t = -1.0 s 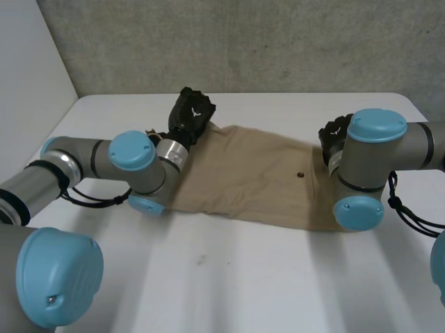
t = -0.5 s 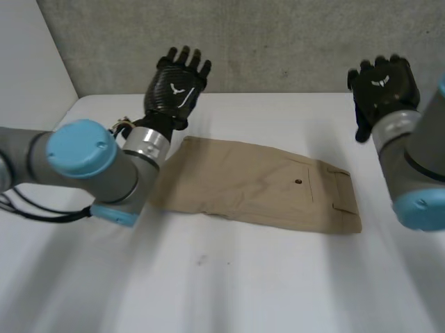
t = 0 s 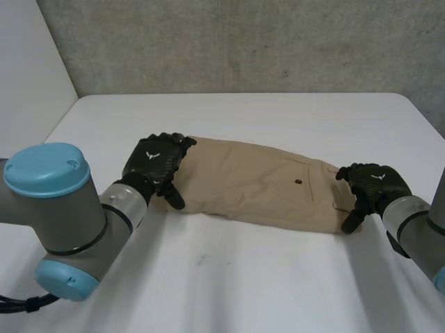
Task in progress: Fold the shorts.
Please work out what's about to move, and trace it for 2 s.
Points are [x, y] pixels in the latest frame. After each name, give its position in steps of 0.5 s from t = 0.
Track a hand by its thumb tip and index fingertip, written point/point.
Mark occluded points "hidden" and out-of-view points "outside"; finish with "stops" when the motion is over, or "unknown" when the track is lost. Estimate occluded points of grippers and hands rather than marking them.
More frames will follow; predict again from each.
tan shorts: [254, 182] [264, 186] [264, 191] [261, 197] [258, 203]
left robot hand: [180, 206]/[194, 142] [174, 212]/[187, 149] [189, 211]/[202, 150] [210, 208]/[223, 150] [230, 206]/[243, 150]
right robot hand: [346, 230]/[338, 176] [380, 206]/[377, 185] [360, 201]/[355, 176] [327, 200]/[318, 162] [293, 199]/[281, 148]

